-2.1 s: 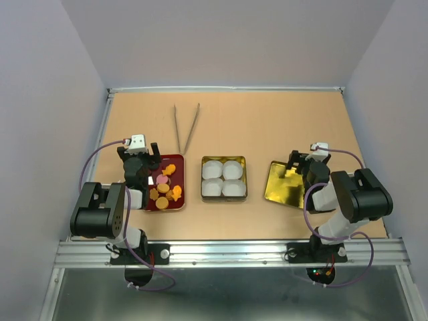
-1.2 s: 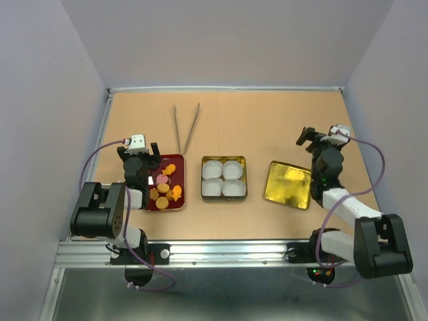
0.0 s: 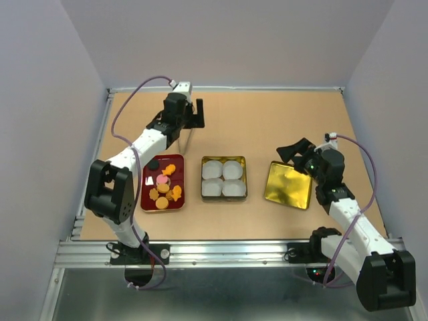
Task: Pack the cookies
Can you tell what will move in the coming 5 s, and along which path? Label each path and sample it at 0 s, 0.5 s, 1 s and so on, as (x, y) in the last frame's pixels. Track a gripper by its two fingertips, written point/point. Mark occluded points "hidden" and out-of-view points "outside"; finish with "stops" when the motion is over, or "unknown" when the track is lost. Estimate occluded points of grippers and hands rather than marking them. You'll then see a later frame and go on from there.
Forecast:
metal tongs: (186, 127) (186, 127) (186, 127) (186, 127) (185, 124) (187, 113) (198, 112) (205, 122) (208, 126) (210, 126) (206, 125)
robot's left gripper: (181, 118)/(201, 118) (176, 128)/(195, 126) (173, 139)/(192, 138) (175, 140)/(194, 139) (183, 136)/(187, 136) (184, 110)/(188, 110) (195, 113)/(199, 114) (205, 131)/(209, 132) (204, 138)/(208, 139) (184, 133)/(203, 135) (191, 139)/(209, 140)
robot's right gripper: (278, 148)/(292, 156) (278, 154)/(292, 162) (277, 155)/(292, 163) (277, 156)/(292, 164) (278, 156)/(292, 164) (271, 140)/(284, 149) (217, 102)/(226, 108) (199, 115)/(210, 122) (200, 117)/(202, 119) (200, 116)/(203, 118) (196, 113)/(198, 116)

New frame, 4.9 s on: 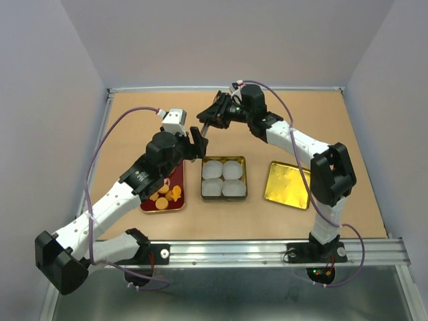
metal tongs: (206, 126) (205, 123) (204, 125) (201, 130) (201, 130) (193, 139) (171, 167) (170, 184) (171, 187) (169, 179) (170, 180)
robot's left gripper: (189, 138)/(207, 139) (199, 139)/(213, 141) (197, 133)/(215, 137) (201, 137)/(214, 141) (201, 139)/(206, 140) (193, 146)/(198, 147) (172, 179)/(178, 178) (162, 201)/(176, 198) (156, 200)/(173, 197) (158, 191)/(172, 188) (163, 195)/(176, 193)
robot's right gripper: (197, 116)/(199, 119) (196, 111)/(198, 114) (194, 122)/(196, 125) (191, 120)/(194, 123) (192, 120)/(194, 123) (198, 110)/(211, 122) (233, 118)/(247, 128) (237, 136)/(251, 145) (239, 142)/(253, 151) stops

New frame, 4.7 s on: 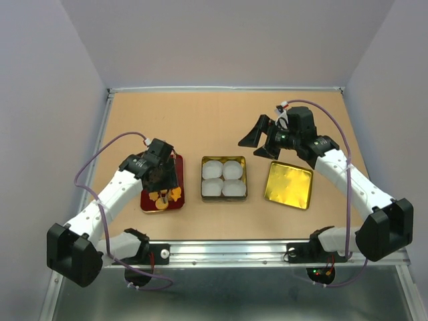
metal tongs: (169, 177) (170, 183) (171, 185) (176, 178) (195, 172) (208, 177) (208, 180) (208, 181) (208, 181) (202, 178) (179, 181)
orange fish-shaped cookie: hidden hidden hidden hidden (189, 154) hidden hidden hidden hidden (218, 171) (218, 171)
robot's left gripper: (160, 189)/(175, 187) (164, 196)/(176, 194) (167, 197)/(177, 196) (166, 182)/(175, 180) (195, 181)/(204, 181) (201, 185)/(211, 185) (201, 189)/(211, 189) (201, 190)/(211, 190) (200, 190)/(213, 191) (201, 185)/(210, 186) (165, 203)/(177, 200)

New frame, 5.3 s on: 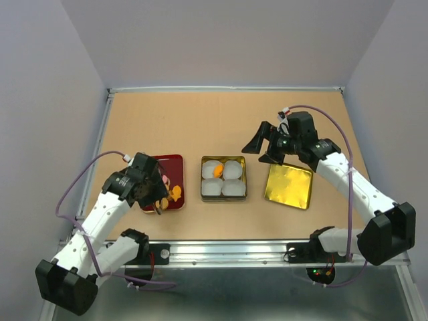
metal tongs: (160, 187) (159, 196) (159, 198) (160, 196) (162, 196) (165, 186) (166, 171) (163, 164) (155, 166) stops
red tray: (163, 183) (163, 183) (163, 183) (163, 183) (163, 183) (163, 181) (163, 174) (163, 169) stops
orange fish-shaped cookie: (177, 193) (177, 193) (177, 193) (177, 193) (177, 193) (177, 192) (177, 186) (177, 181) stops
pink round cookie: (162, 179) (162, 179) (162, 179) (165, 179) (170, 179) (174, 177) (174, 171) (174, 166) stops
tan round biscuit: (162, 203) hidden (162, 203) (162, 203) (162, 203) (162, 200) (161, 194) (162, 188) stops
tan round biscuit: hidden (163, 188) (163, 188) hidden hidden hidden (162, 180) (162, 175) stops
small tan leaf-shaped cookie: (170, 195) (170, 195) (170, 195) (170, 195) (170, 195) hidden (170, 187) (170, 181) stops
robot's left gripper: (154, 202)/(166, 196) (159, 208)/(170, 203) (160, 216)/(170, 212) (152, 207)/(166, 202) (161, 206)/(170, 204) (166, 200)/(170, 199) (170, 179)/(174, 177) (165, 169)/(170, 168) (153, 181)/(164, 178) (148, 181)/(159, 177) (152, 180)/(162, 176)
robot's right gripper: (242, 150)/(258, 159) (244, 155)/(259, 163) (245, 156)/(261, 164) (245, 157)/(260, 166) (244, 159)/(260, 167) stops

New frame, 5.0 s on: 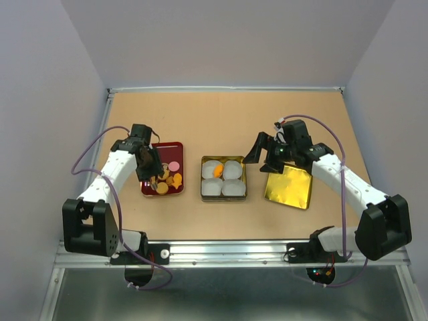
metal tongs: (153, 165) (154, 167) (152, 161) (161, 157) (207, 161) (217, 178) (220, 184) (220, 184) (221, 182) (197, 172) (178, 178)
black round cookie: hidden hidden hidden hidden (215, 143) (228, 163) (230, 169) (230, 169) hidden (229, 173) (229, 173)
robot's left gripper: (152, 180)/(162, 176) (153, 179)/(161, 176) (151, 175)/(160, 172) (160, 168)/(168, 166) (202, 172)/(210, 172) (212, 191)/(221, 192) (214, 194)/(222, 195) (213, 194)/(222, 195) (213, 192)/(224, 194) (206, 174)/(219, 175) (160, 202)/(174, 200)
robot's right gripper: (243, 161)/(259, 169) (243, 161)/(259, 169) (243, 161)/(259, 169) (243, 160)/(259, 167) (252, 131)/(269, 139) (259, 133)/(277, 142) (260, 135)/(278, 144) (260, 136)/(278, 145) (260, 137)/(278, 145) (260, 141)/(278, 149) (259, 146)/(277, 154)

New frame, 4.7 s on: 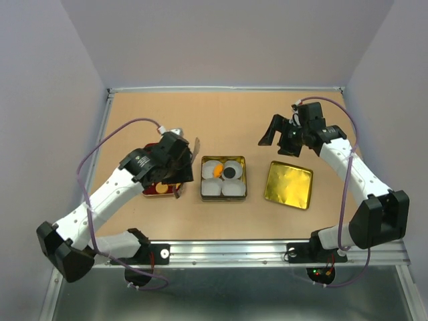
metal tongs: (185, 167) (174, 185) (170, 194) (172, 194) (175, 193) (175, 195) (172, 192) (184, 185) (193, 189) (200, 199) (203, 202)
orange fish-shaped cookie: (177, 181) (177, 181) (177, 181) (178, 180) (179, 180) (180, 180) (178, 176) (193, 169) (203, 173) (209, 183) (211, 186)
robot's left gripper: (179, 180)/(192, 178) (161, 206)/(175, 203) (166, 207)/(178, 205) (170, 206)/(179, 204) (174, 202)/(182, 201) (174, 206)/(181, 205) (172, 203)/(177, 202) (178, 189)/(183, 188) (200, 199)/(205, 199) (200, 208)/(205, 208) (200, 211)/(204, 212)

